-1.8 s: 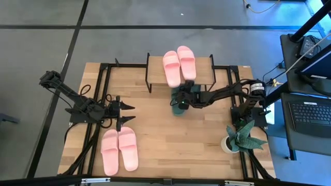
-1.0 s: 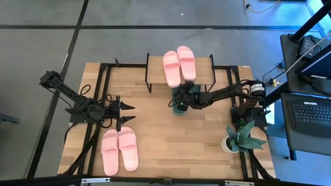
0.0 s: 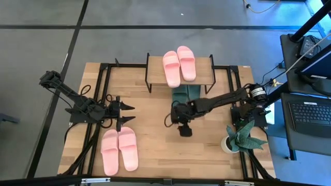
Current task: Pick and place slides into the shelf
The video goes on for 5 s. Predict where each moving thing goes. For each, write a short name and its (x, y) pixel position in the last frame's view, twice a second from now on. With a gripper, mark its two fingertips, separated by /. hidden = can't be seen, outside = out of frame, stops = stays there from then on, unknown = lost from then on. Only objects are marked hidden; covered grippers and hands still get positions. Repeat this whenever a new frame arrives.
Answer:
green slide: (179, 98) (179, 96) (179, 94) (179, 91) (179, 87) stops
robot's left gripper: (135, 109)/(136, 117) (135, 110)/(135, 118) (135, 110)/(135, 118) (135, 110)/(135, 118) (135, 110)/(135, 118) (135, 110)/(135, 118) (135, 112)/(135, 120) (134, 123)/(131, 132) (135, 132)/(133, 142) (129, 143)/(130, 152) (127, 138)/(128, 146)
robot's right gripper: (178, 129)/(177, 121) (179, 123)/(179, 116) (178, 121)/(178, 113) (177, 119)/(177, 111) (177, 109)/(178, 101) (176, 113)/(176, 106) (163, 122)/(161, 113) (163, 125)/(160, 116) (166, 121)/(165, 112) stops

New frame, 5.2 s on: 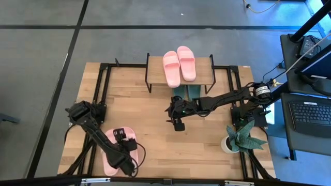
pink slide: (128, 148) (130, 146) (141, 131) (160, 114) (163, 103) (164, 99) stops
robot's left gripper: (124, 136)/(126, 144) (127, 136)/(127, 136) (139, 121)/(140, 121) (158, 103)/(158, 103) (160, 94)/(160, 94) (164, 89)/(164, 89) (164, 89)/(165, 90) (165, 90)/(166, 93) (164, 90)/(166, 95) (164, 96)/(165, 102) (150, 100)/(151, 107)
robot's right gripper: (167, 121)/(165, 112) (169, 121)/(168, 112) (183, 116)/(182, 107) (192, 111)/(192, 102) (193, 111)/(193, 102) (193, 111)/(193, 102) (193, 111)/(193, 102) (193, 111)/(193, 102) (193, 111)/(193, 102) (192, 112)/(192, 102) (183, 113)/(183, 104)

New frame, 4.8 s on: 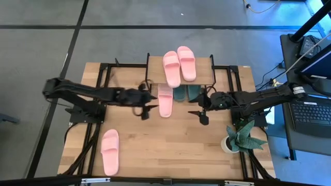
pink slide: (165, 100) (165, 100) (165, 100) (165, 99) (165, 91) (164, 86) stops
robot's left gripper: (157, 99)/(158, 105) (145, 102)/(145, 109) (142, 104)/(142, 110) (142, 104)/(142, 110) (142, 104)/(142, 110) (142, 103)/(142, 110) (142, 102)/(142, 109) (139, 101)/(138, 108) stops
robot's right gripper: (189, 112)/(189, 103) (172, 115)/(173, 107) (164, 126)/(164, 118) (164, 126)/(165, 119) (163, 114)/(165, 107) (163, 114)/(163, 107) (159, 116)/(159, 108) (161, 115)/(160, 107) (170, 110)/(169, 101) (192, 83)/(198, 75) (211, 64)/(220, 61)

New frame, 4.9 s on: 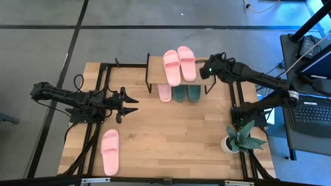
wooden shelf with black frame: (180, 72) (179, 72) (179, 72) (174, 72) stops
pink slide: (172, 68) (171, 68) (170, 68) (165, 68) stops
pink slide: (187, 63) (187, 63) (186, 63) (181, 63) stops
robot's left gripper: (139, 102)/(138, 108) (139, 102)/(138, 108) (139, 103)/(138, 109) (139, 103)/(138, 109) (139, 103)/(138, 109) (139, 103)/(138, 109) (136, 116)/(134, 122) (131, 129)/(129, 136) (127, 142)/(126, 149) (113, 147)/(113, 154) (110, 142)/(111, 148)
robot's right gripper: (208, 66)/(217, 62) (214, 62)/(223, 61) (215, 64)/(223, 62) (205, 63)/(213, 61) (206, 59)/(214, 58) (200, 66)/(208, 61) (180, 104)/(181, 95) (181, 110)/(181, 101) stops

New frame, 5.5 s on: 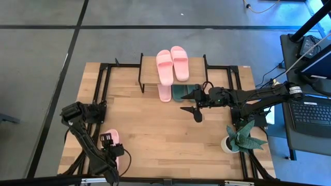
pink slide: (110, 152) (109, 147) (125, 134) (141, 121) (152, 112) (153, 109) stops
robot's left gripper: (111, 142)/(112, 148) (110, 138)/(110, 139) (120, 127)/(120, 127) (143, 111)/(143, 111) (151, 102)/(151, 102) (152, 100)/(152, 100) (151, 101)/(151, 101) (150, 101)/(151, 102) (150, 101)/(151, 104) (149, 105)/(150, 109) (150, 99)/(152, 104)
robot's right gripper: (180, 108)/(181, 98) (181, 108)/(182, 99) (181, 108)/(181, 99) (186, 106)/(186, 97) (192, 104)/(193, 95) stops

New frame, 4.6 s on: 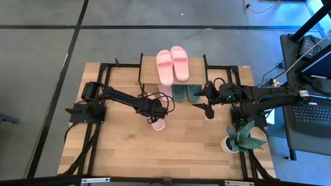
pink slide: (154, 111) (152, 108) (152, 108) (152, 108) (152, 108) (152, 108) (151, 99) (150, 90) (149, 85) stops
robot's left gripper: (149, 104)/(150, 109) (150, 99)/(151, 104) (148, 99)/(150, 104) (147, 125)/(146, 131) (150, 137)/(148, 143) (152, 131)/(152, 136) (154, 120)/(155, 125) (154, 109)/(156, 113) (153, 102)/(155, 106) (155, 102)/(157, 106) (155, 103)/(154, 108)
robot's right gripper: (193, 104)/(193, 96) (193, 104)/(193, 96) (192, 106)/(193, 98) (185, 113)/(185, 104) (184, 114)/(184, 105) (183, 114)/(184, 105) (183, 114)/(184, 105) (184, 114)/(184, 105) (184, 114)/(184, 105) (184, 114)/(184, 105) (184, 105)/(184, 96)

